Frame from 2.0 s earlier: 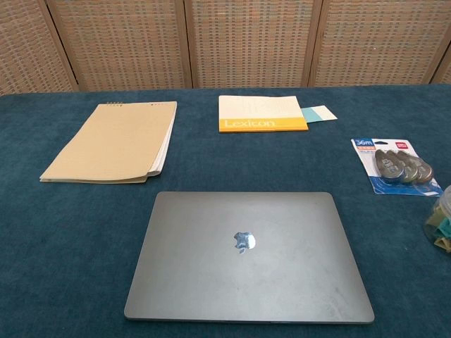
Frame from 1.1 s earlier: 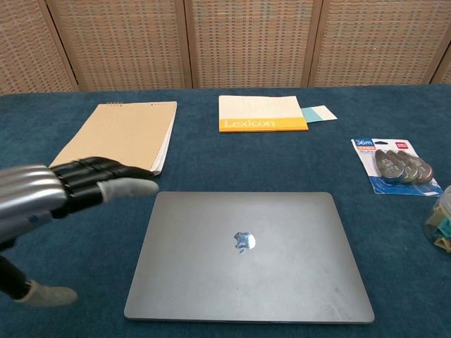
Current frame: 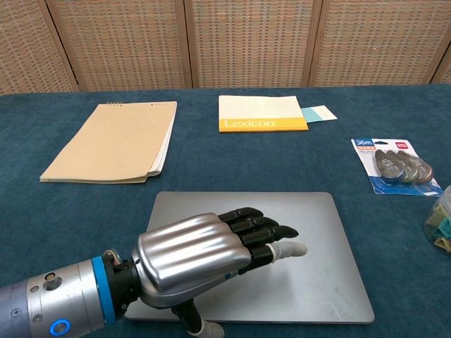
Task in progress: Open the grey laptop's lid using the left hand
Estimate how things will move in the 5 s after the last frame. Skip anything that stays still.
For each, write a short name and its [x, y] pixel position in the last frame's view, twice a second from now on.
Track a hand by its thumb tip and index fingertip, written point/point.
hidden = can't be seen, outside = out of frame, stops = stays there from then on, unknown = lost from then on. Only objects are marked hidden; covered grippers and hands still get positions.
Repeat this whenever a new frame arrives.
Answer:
grey laptop: [247, 255] [247, 255] [247, 255] [248, 253] [253, 241] [254, 222] [251, 208] [254, 206] stops
left robot hand: [222, 332]/[305, 250] [228, 332]/[311, 251] [234, 331]/[317, 248] [241, 324]/[321, 243] [250, 302]/[318, 239] [253, 259]/[313, 209] [245, 223]/[292, 166] [251, 212]/[300, 159] [256, 185]/[302, 134] [257, 172]/[302, 121] [258, 169]/[300, 118]
right robot hand: outside outside outside outside outside outside outside outside outside [443, 229]/[405, 223] [423, 238]/[366, 244]

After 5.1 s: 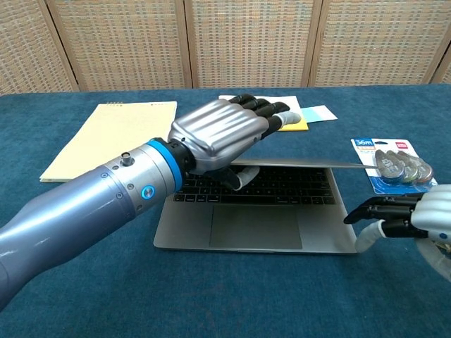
grey laptop: [256, 203] [256, 202] [256, 199] [256, 185] [257, 165] [256, 156] [256, 151] stops
left robot hand: [258, 168]/[300, 118] [261, 165]/[303, 114] [261, 160]/[302, 109] [266, 137]/[308, 88] [248, 105]/[288, 58] [225, 77]/[261, 31] [223, 63]/[255, 18] [216, 54]/[246, 10] [212, 48]/[244, 3] [200, 42]/[224, 0] [94, 18]/[113, 0]
right robot hand: [419, 239]/[359, 249] [370, 227]/[323, 236] [366, 227]/[323, 236] [364, 233]/[321, 244] [356, 233]/[314, 249] [350, 232]/[307, 249] [350, 234]/[309, 251] [350, 234]/[309, 251] [351, 229]/[308, 245] [370, 179]/[312, 192] outside

